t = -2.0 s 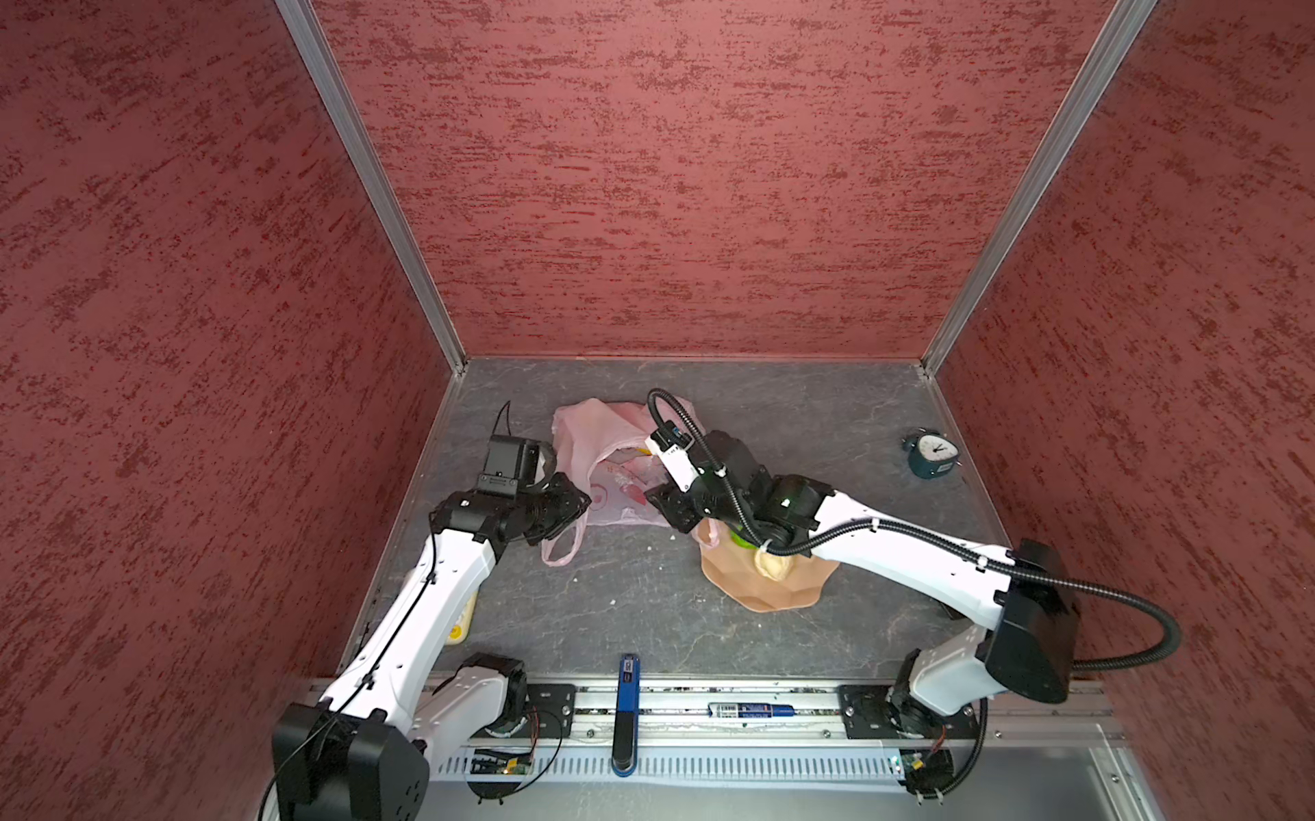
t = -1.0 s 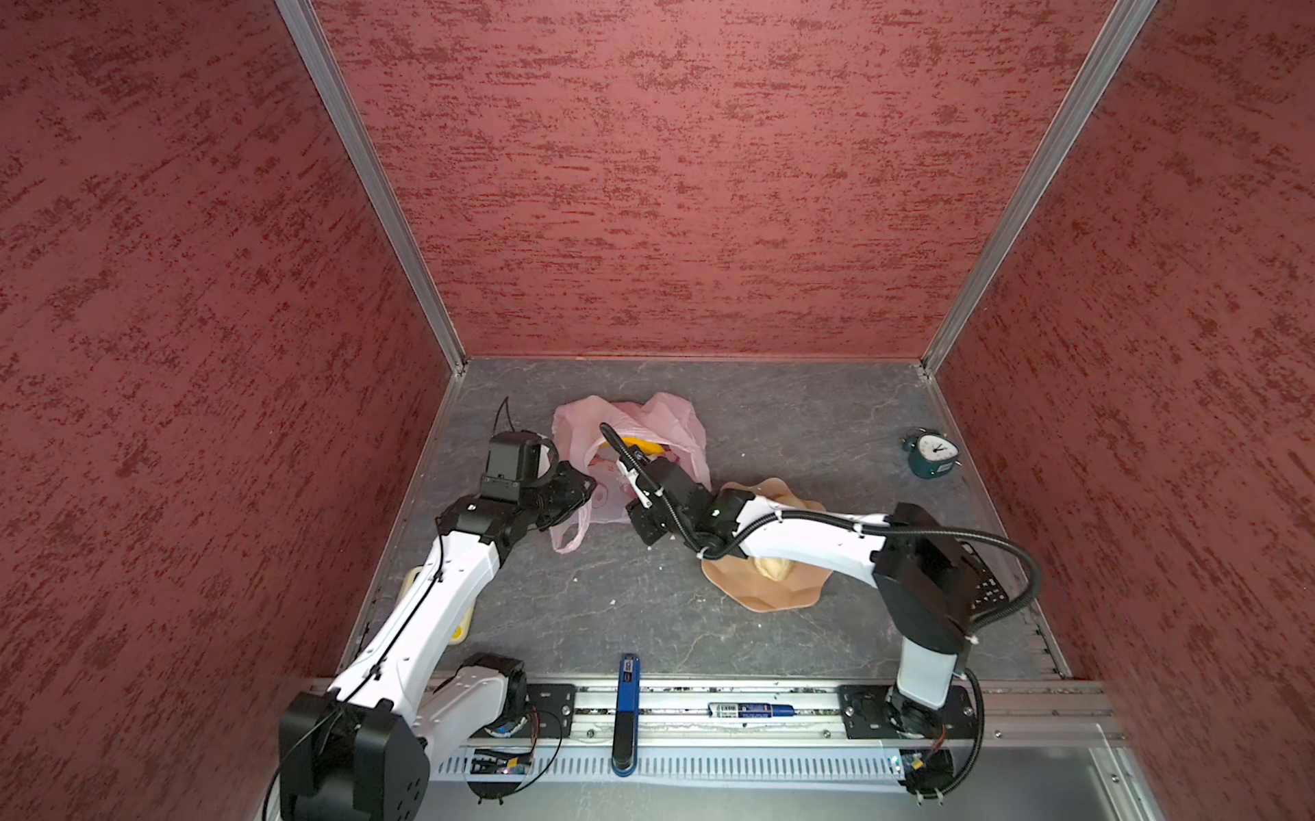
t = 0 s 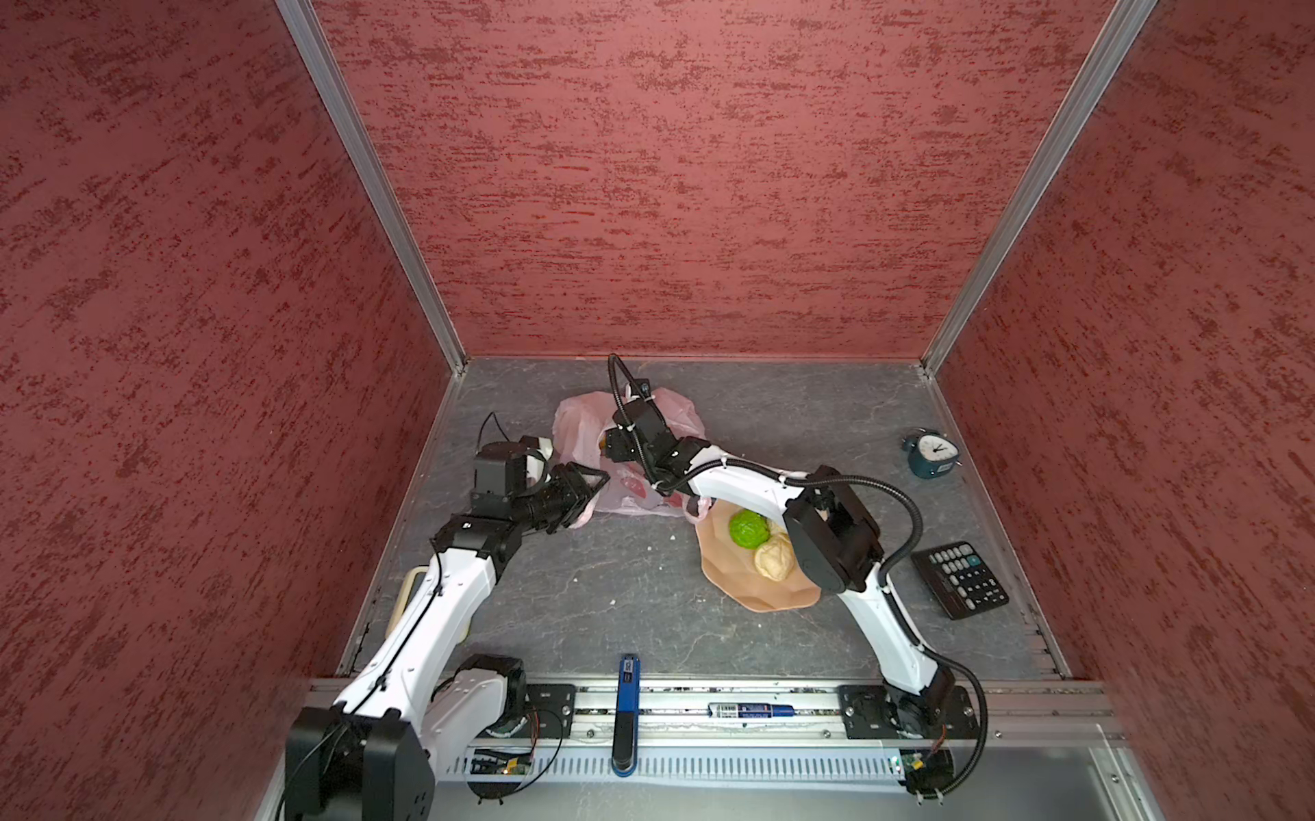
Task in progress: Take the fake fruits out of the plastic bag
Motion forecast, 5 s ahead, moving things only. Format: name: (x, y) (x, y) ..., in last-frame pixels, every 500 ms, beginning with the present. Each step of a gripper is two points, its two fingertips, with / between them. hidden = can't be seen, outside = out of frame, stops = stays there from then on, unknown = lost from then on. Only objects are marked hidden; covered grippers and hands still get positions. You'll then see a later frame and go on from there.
pink plastic bag: (631, 456) (636, 452) (653, 445) (664, 440) (667, 436) stops
robot's left gripper: (595, 491)/(607, 476) (616, 475)/(622, 468) (616, 477)/(622, 471) (638, 486)/(657, 473) (660, 487)/(683, 484) (657, 479)/(661, 478) (626, 488)/(629, 488) (623, 506)/(626, 506) (625, 504)/(641, 501) (665, 478)/(688, 482) (678, 478)/(680, 478)
robot's right gripper: (609, 429)/(642, 427) (622, 433)/(655, 433) (642, 418)/(679, 420) (640, 415)/(677, 418) (640, 421)/(677, 424) (640, 424)/(676, 426) (636, 416)/(673, 415) (636, 404)/(672, 401) (644, 408)/(681, 404) stops

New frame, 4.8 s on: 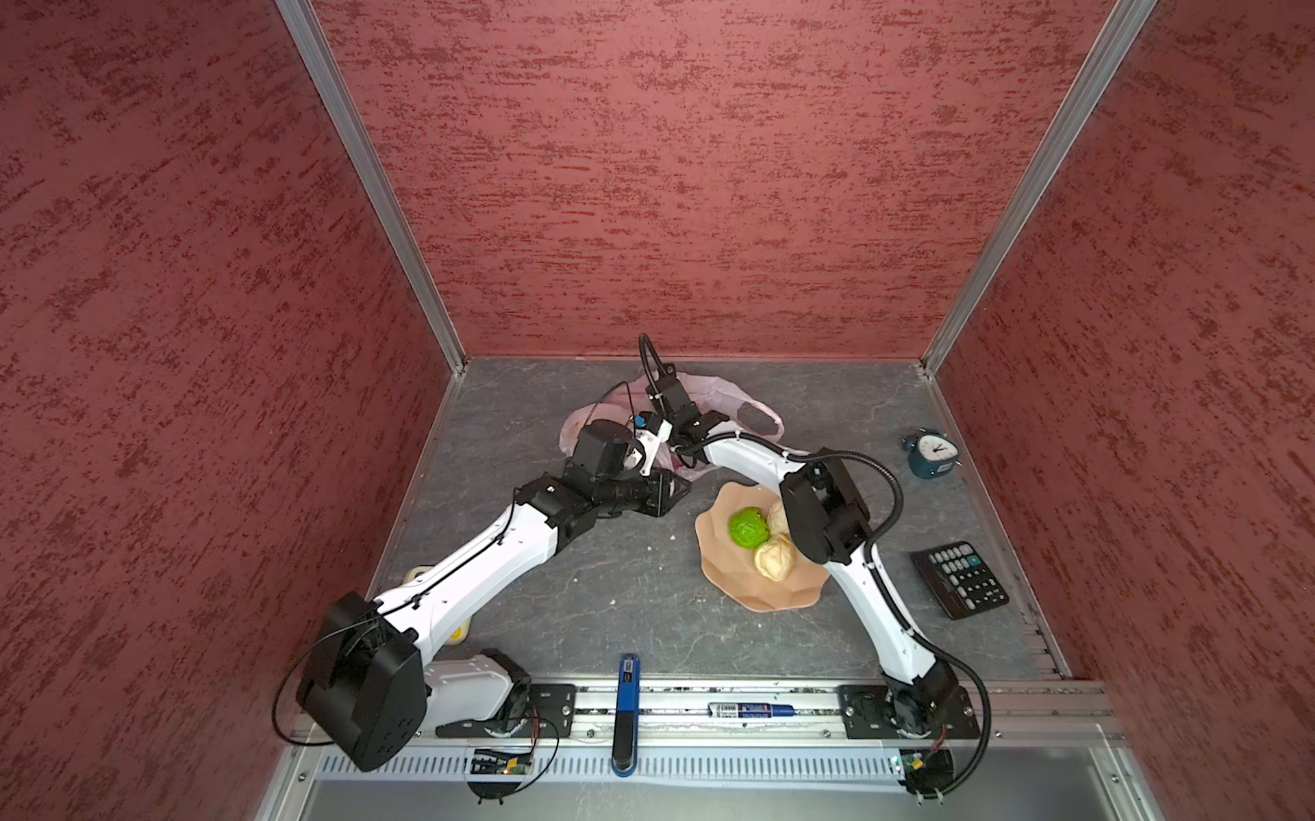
pink plastic bag: (664, 427) (655, 432) (640, 443) (628, 452) (616, 454) (612, 454) (614, 457) (613, 460) (612, 463) (611, 466) (629, 462)
robot's left gripper: (681, 485)/(691, 487) (644, 470)/(645, 470) (632, 503)/(633, 503) (639, 536)/(640, 536) (644, 542)/(645, 543) (642, 539)/(644, 539) (639, 536)/(640, 536) (639, 543)/(640, 543) (629, 554)/(630, 554) (628, 554)/(629, 554) (641, 510)/(642, 510)
robot's right gripper: (642, 414)/(678, 411) (644, 418)/(680, 414) (640, 424)/(677, 417) (631, 434)/(669, 427) (615, 411)/(653, 408) (622, 422)/(655, 421) (632, 425)/(651, 424) (627, 423)/(658, 422) (619, 427)/(652, 430) (626, 432)/(650, 435) (630, 443)/(653, 442)

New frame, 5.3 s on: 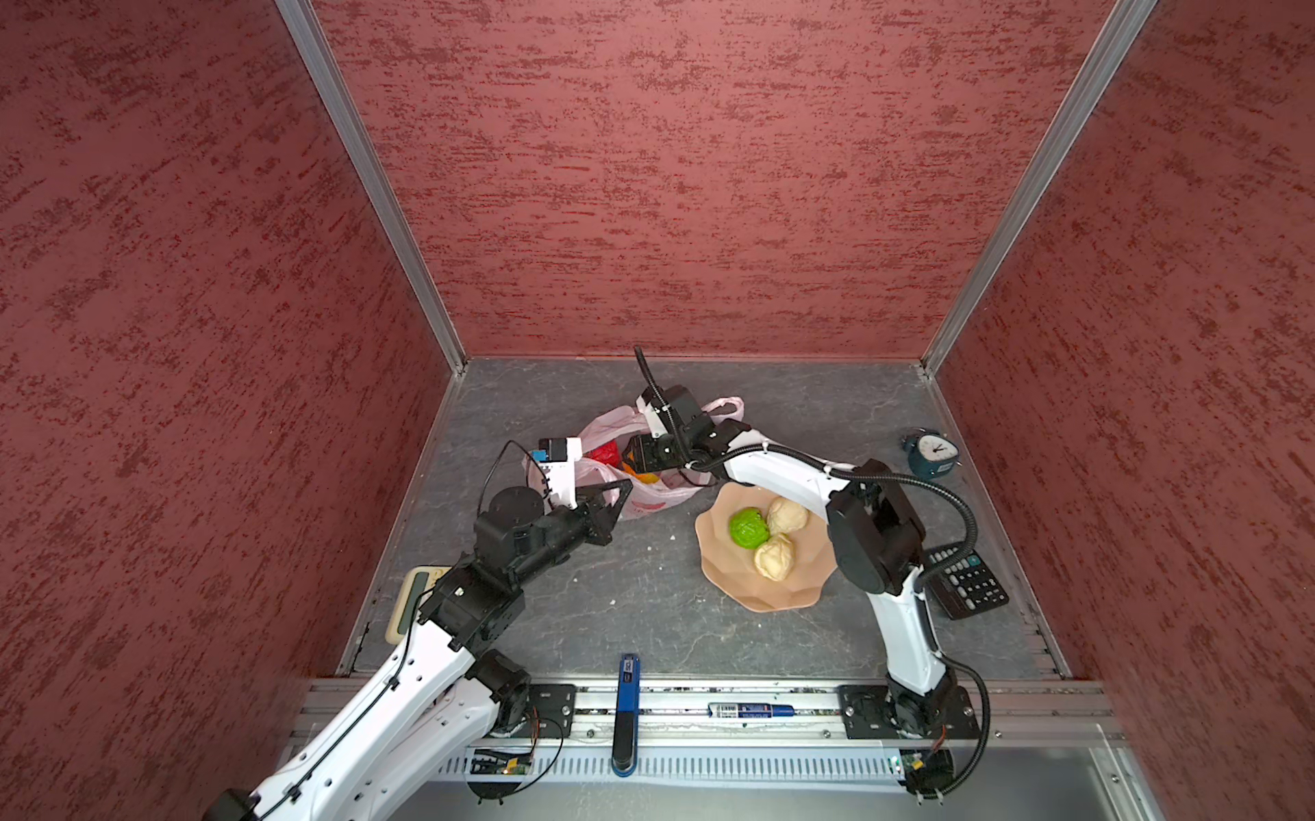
pink plastic bag: (651, 460) (650, 465) (651, 469) (655, 466) (660, 462) (657, 464) (657, 464) (656, 468) (654, 473) (646, 488) (642, 491)
orange fruit: (637, 456) (640, 454) (637, 461) (680, 423) (820, 413) (796, 501) (762, 510) (753, 507) (752, 503) hidden hidden
red fruit: (606, 454) (608, 456) hidden (647, 464) stops
robot's left gripper: (630, 483)/(631, 483) (624, 483)/(625, 483) (616, 482)/(617, 482) (611, 480)/(612, 480) (605, 477)/(605, 477) (604, 479)/(605, 479) (604, 479)/(605, 479) (604, 487)/(605, 486) (604, 526)/(604, 526) (592, 544)/(593, 544) (579, 563)/(579, 563)
robot's right gripper: (625, 456)/(648, 452) (623, 450)/(644, 442) (622, 458)/(642, 449) (649, 432)/(669, 419) (803, 402)/(835, 404) (778, 493)/(806, 496) (745, 506)/(771, 507) (738, 495)/(779, 496) (727, 409)/(758, 401) (651, 541)/(671, 532) (636, 521)/(666, 509)

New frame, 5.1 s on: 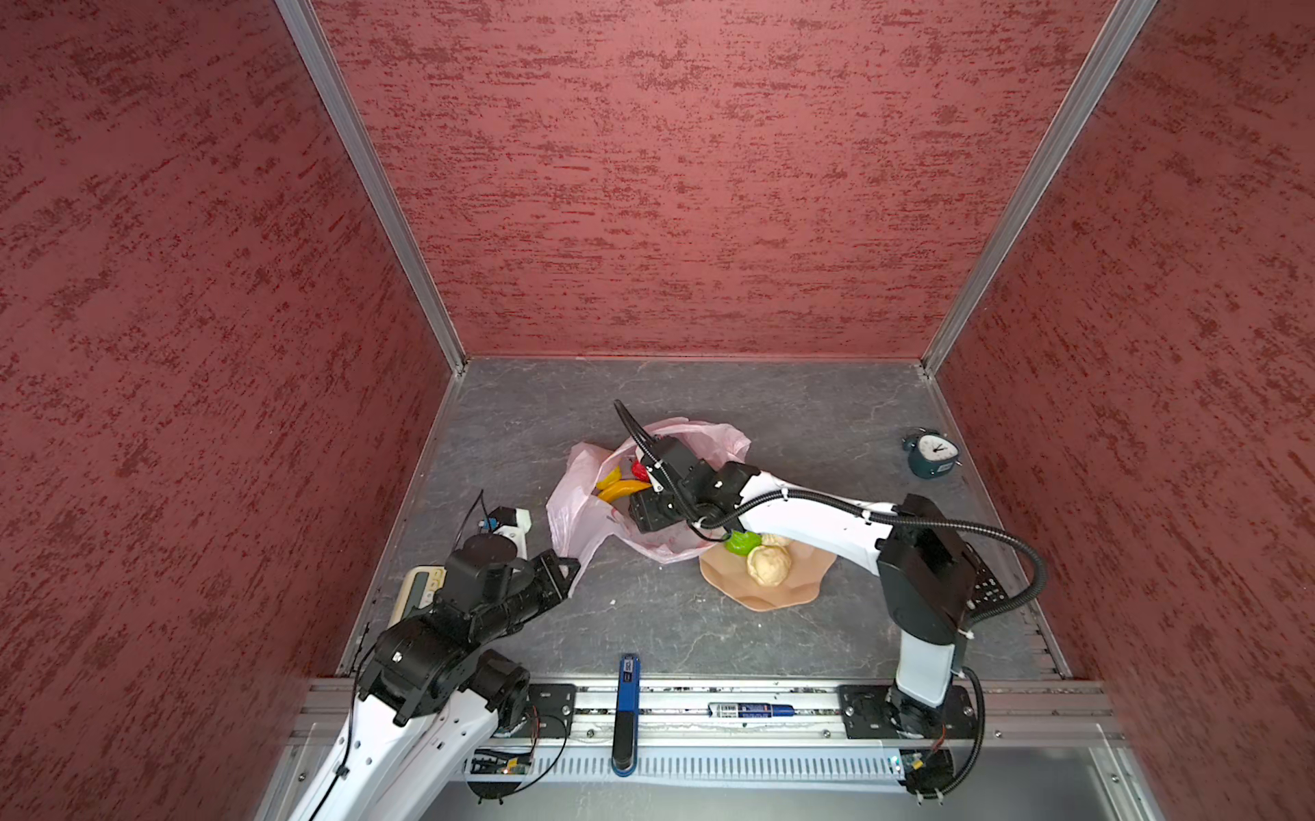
pink plastic bag: (641, 491) (631, 484) (620, 481) (620, 472) (630, 458) (635, 456) (638, 449) (639, 449) (639, 450) (634, 467) (626, 486)
red fruit: (643, 468) hidden hidden hidden (636, 449) (657, 447) (719, 423) (791, 492) (808, 561) stops
yellow lemon: (608, 482) hidden hidden hidden hidden hidden hidden hidden (581, 454) hidden hidden
robot's left gripper: (579, 565)/(579, 565) (574, 573)/(574, 573) (579, 574)/(580, 574) (582, 574)/(583, 574) (604, 530)/(604, 530) (608, 515)/(608, 515) (607, 490)/(608, 490) (595, 486)/(595, 486) (594, 487)/(594, 487) (587, 532)/(587, 532) (577, 568)/(577, 568)
robot's right gripper: (632, 512)/(664, 499) (614, 474)/(654, 467) (610, 453)/(650, 452) (614, 448)/(633, 448) (628, 448)/(651, 445) (637, 462)/(660, 457) (706, 423)/(732, 416) (789, 529)/(817, 530) (787, 555)/(831, 561) (733, 438)/(771, 432) (631, 524)/(648, 511)

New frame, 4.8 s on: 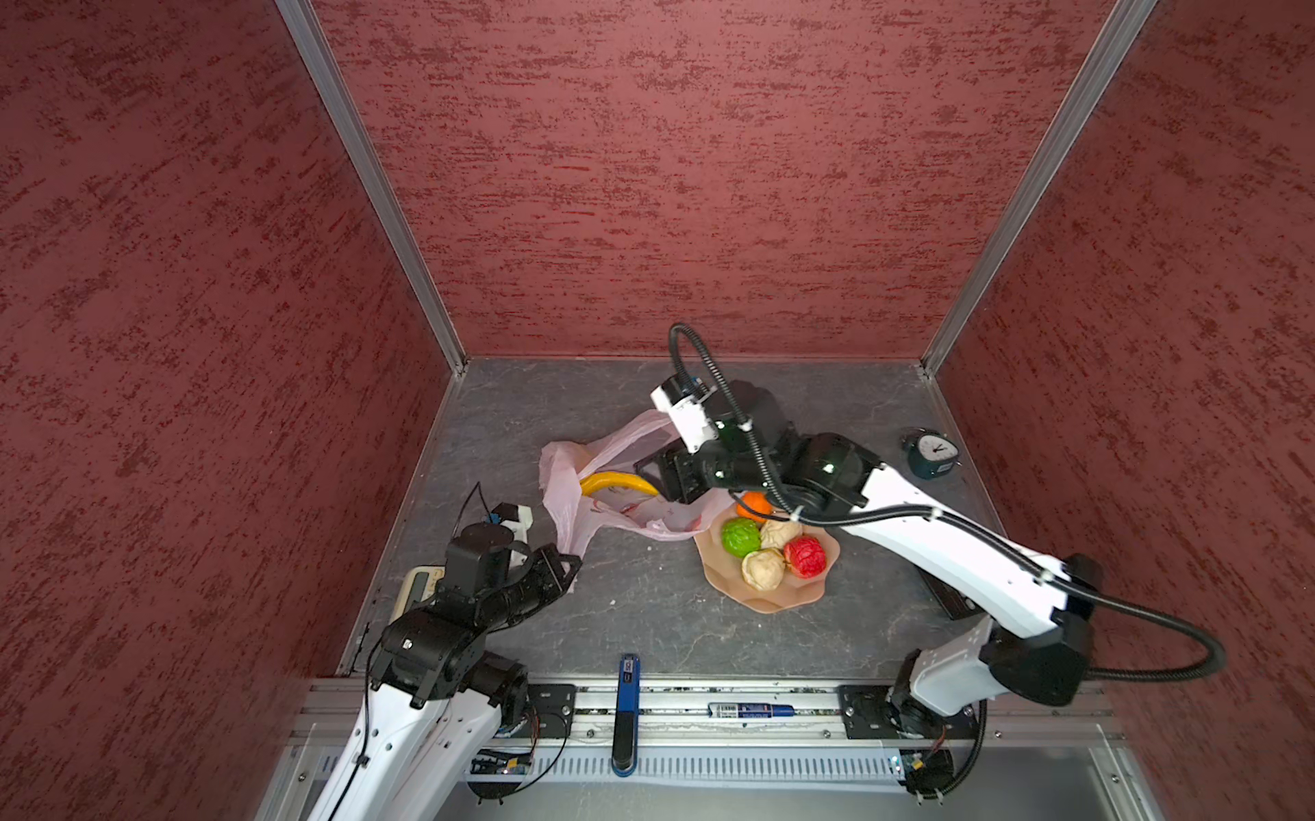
pink plastic bag: (629, 480) (624, 492) (609, 502) (604, 503) (605, 497) (607, 480) (610, 462) (602, 463) (601, 462) (632, 466) (625, 468)
yellow banana: (618, 482) (610, 487) (601, 496) (598, 496) (598, 491) (591, 480) (589, 449) (593, 427) (597, 401) (628, 365) (614, 369)
robot's left gripper: (580, 562)/(580, 561) (574, 576)/(574, 576) (560, 613)/(560, 613) (558, 612)/(558, 612) (564, 590)/(564, 590) (580, 545)/(580, 545) (570, 485)/(571, 485) (561, 473)/(561, 473) (551, 460)/(551, 460) stops
robot's right gripper: (637, 467)/(662, 452) (628, 527)/(647, 515) (584, 506)/(617, 481) (605, 492)/(632, 465) (617, 508)/(637, 485) (624, 503)/(630, 495) (625, 472)/(632, 464) (643, 447)/(652, 439) (636, 441)/(644, 433) (677, 403)/(688, 396) (631, 427)/(640, 421)

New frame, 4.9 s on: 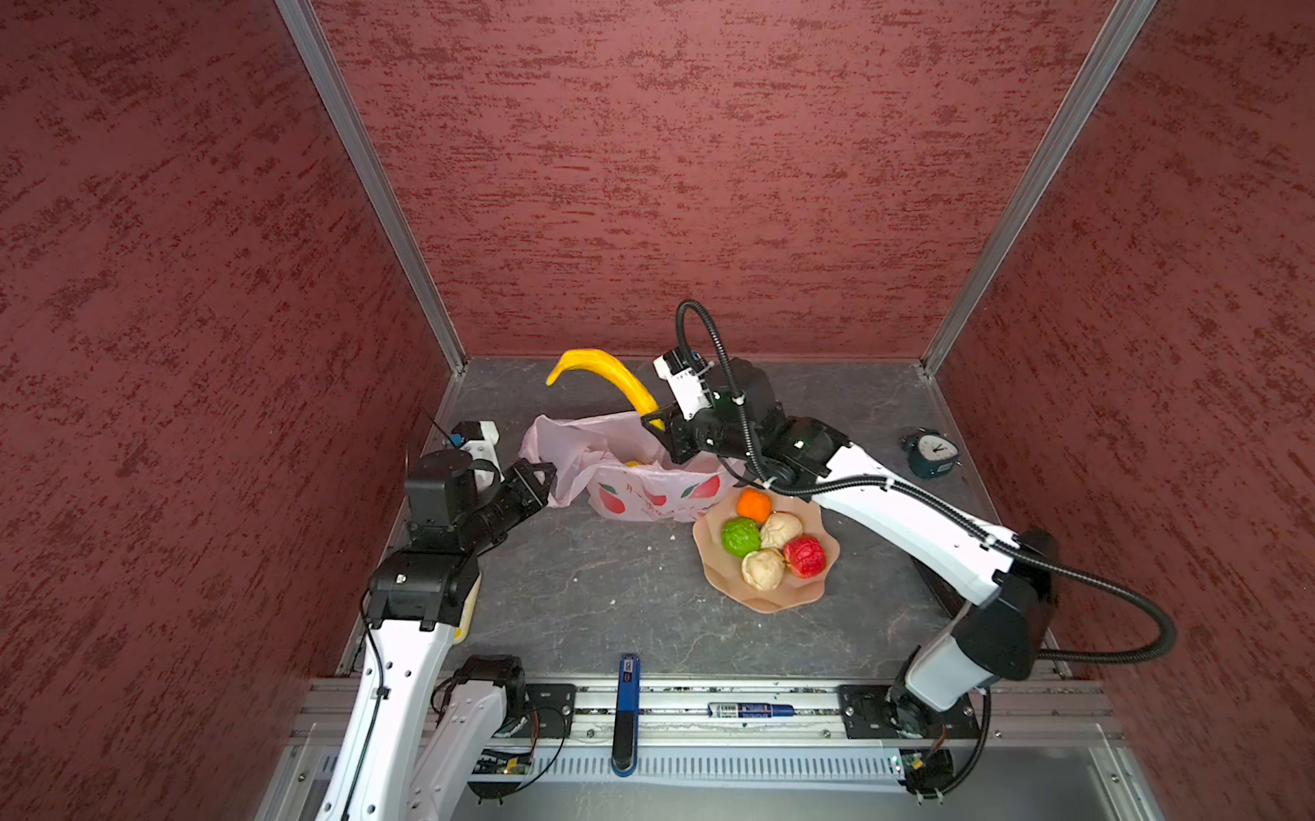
pink plastic bag: (625, 466) (629, 481) (632, 496) (627, 502) (620, 507) (614, 510) (614, 512) (614, 515) (620, 520) (621, 520) (618, 531)
yellow banana: (608, 378) (653, 310) (709, 274) (753, 407) (763, 480) (754, 508) stops
yellow lemon: (635, 470) (618, 478) (604, 484) (603, 483) (601, 481) (600, 480) (600, 480) (600, 482) (598, 490) hidden hidden
robot's left gripper: (553, 467)/(553, 467) (532, 467)/(532, 467) (512, 479)/(512, 479) (511, 488)/(511, 488) (514, 490)/(514, 490) (518, 489)/(518, 489) (522, 487)/(522, 487) (535, 498)/(536, 497) (539, 526)/(539, 526) (541, 580)/(541, 580) (534, 600)/(535, 600)
robot's right gripper: (641, 423)/(651, 417) (598, 389)/(607, 383) (759, 336)/(771, 334) (791, 497)/(803, 497) (779, 535)/(790, 535) (763, 554)/(783, 556) (760, 526)/(796, 529) (693, 417)/(720, 411) (589, 520)/(607, 505) (612, 539)/(630, 527) (598, 588)/(620, 565)

